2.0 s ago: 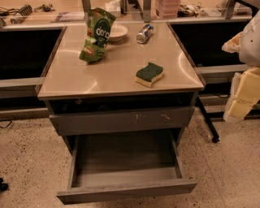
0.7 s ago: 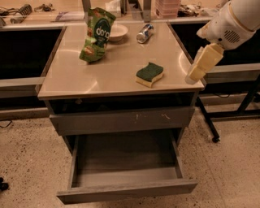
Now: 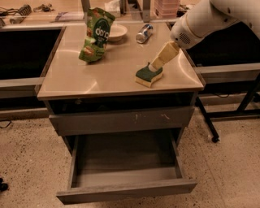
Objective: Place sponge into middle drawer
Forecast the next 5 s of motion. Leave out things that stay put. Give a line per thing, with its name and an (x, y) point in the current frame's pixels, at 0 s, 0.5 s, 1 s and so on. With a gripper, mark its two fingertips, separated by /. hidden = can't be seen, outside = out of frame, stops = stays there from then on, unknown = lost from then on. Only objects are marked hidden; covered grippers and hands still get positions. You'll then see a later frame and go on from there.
robot gripper: (152, 69)/(154, 62) (152, 71)/(153, 64) (150, 74)/(151, 66) (146, 77)/(147, 68) (143, 81)/(144, 70) (142, 82)/(143, 71) (141, 84)/(142, 73) (142, 84)/(143, 74) (143, 83)/(143, 74) (142, 84)/(141, 75) (142, 89)/(138, 79)

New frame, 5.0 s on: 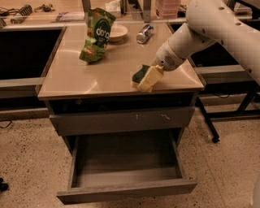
green and yellow sponge: (146, 78) (147, 87) (147, 96) (146, 106) (141, 130) (135, 157) (134, 176) (134, 177) (136, 177) (135, 170) (136, 163)
robot gripper: (142, 89)/(138, 79) (149, 99)/(139, 88) (152, 109)/(139, 98) (151, 119)/(138, 107) (146, 143)/(134, 130) (140, 171)/(130, 156) (139, 190)/(130, 175) (139, 191)/(130, 175) (141, 191)/(131, 174) (139, 184)/(130, 165) (139, 177)/(130, 158)

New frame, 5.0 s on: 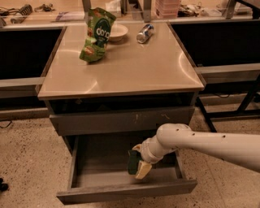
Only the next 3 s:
green and yellow sponge: (136, 163) (137, 161) (138, 160) (138, 158) (138, 158) (138, 157) (138, 156)
robot gripper: (139, 177)/(130, 158) (140, 174)/(133, 155) (141, 172)/(134, 154) (139, 169)/(133, 151) (139, 169)/(133, 151) (139, 168)/(133, 149) (139, 167)/(134, 148)

